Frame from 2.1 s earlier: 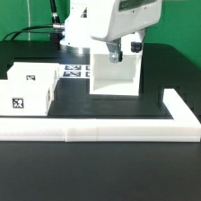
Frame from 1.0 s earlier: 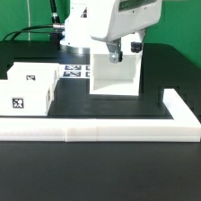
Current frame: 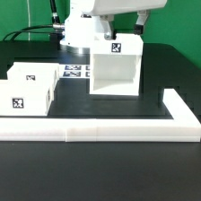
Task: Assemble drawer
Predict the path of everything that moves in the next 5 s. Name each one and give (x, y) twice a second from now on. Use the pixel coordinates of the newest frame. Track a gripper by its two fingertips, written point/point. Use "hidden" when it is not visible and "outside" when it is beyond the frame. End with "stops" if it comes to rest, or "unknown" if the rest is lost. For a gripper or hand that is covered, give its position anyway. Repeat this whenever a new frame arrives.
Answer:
white drawer housing: (116, 64) (116, 64) (116, 64) (116, 64) (116, 64) (115, 64) (116, 67) (122, 75) (127, 82) (129, 84) (132, 88)
gripper: (112, 38)/(135, 34) (116, 29)/(146, 28) (117, 29)/(148, 29) (124, 33)/(153, 35) (124, 41)/(153, 42) (133, 43)/(144, 43) (138, 43)/(140, 43) (140, 47)/(142, 47) (152, 56)/(154, 56) (156, 58)/(158, 57) (160, 62)/(162, 62)

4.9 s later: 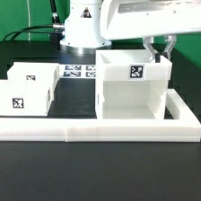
white drawer housing: (132, 88) (132, 87) (131, 85) (135, 83) (140, 82) (147, 84) (157, 86) (156, 87) (154, 88) stops
gripper: (159, 62)/(162, 62) (163, 61)/(165, 61) (163, 60)/(166, 60) (156, 58)/(158, 58) (155, 56)/(157, 56) (154, 63)/(155, 63) (169, 66)/(170, 66) (167, 68)/(172, 67) (163, 70)/(177, 64) (151, 48)/(172, 38) (140, 46)/(174, 38)

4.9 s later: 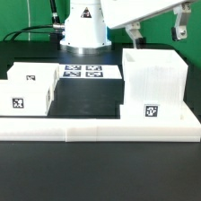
gripper: (143, 47)/(175, 39) (127, 47)/(164, 39) (88, 46)/(128, 40) (64, 50)/(103, 46) (48, 67)/(84, 62) (37, 73)/(73, 70) (38, 84)/(70, 82) (35, 89)/(66, 88) (31, 97)/(63, 96) (33, 99)/(58, 98) (45, 98)/(48, 98)

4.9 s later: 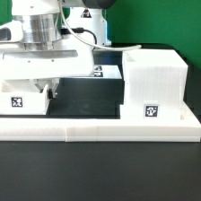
white drawer with knob: (20, 97) (19, 96) (28, 91) (39, 87) (45, 90) (49, 92) (58, 94) (66, 96) (75, 98) (82, 100) (87, 101)
gripper: (41, 98)/(51, 98) (45, 98)/(47, 98) (57, 92)/(59, 92) (62, 87)/(64, 87) (63, 88)/(65, 88) (61, 89)/(62, 89) (66, 90)/(68, 89) (69, 91)/(69, 90) (77, 92)/(77, 92) (79, 94)/(79, 93) (84, 95)/(85, 95)

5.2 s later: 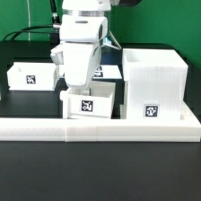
white drawer with knob: (89, 101) (95, 103) (98, 104) (101, 105) (105, 105) (109, 106) (107, 106) (111, 107) stops
gripper: (85, 96)/(86, 95) (91, 98)/(91, 97) (94, 99)/(94, 99) (95, 100)/(95, 99) (94, 101)/(94, 100) (98, 100)/(98, 100) (96, 101)/(96, 100) (98, 102)/(98, 101) (101, 103)/(101, 102) stops

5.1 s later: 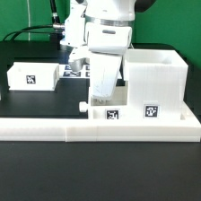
white drawer with knob: (111, 107) (112, 107) (112, 107) (112, 107) (112, 107) (113, 107) (116, 107) (119, 106) stops
gripper: (100, 103)/(101, 102) (101, 97)/(102, 89) (97, 90)/(98, 77) (86, 91)/(85, 77) (67, 95)/(66, 80) (71, 107)/(70, 90) (77, 109)/(75, 91) (82, 111)/(83, 93) (80, 111)/(79, 92) (91, 110)/(91, 91) (91, 110)/(90, 91)

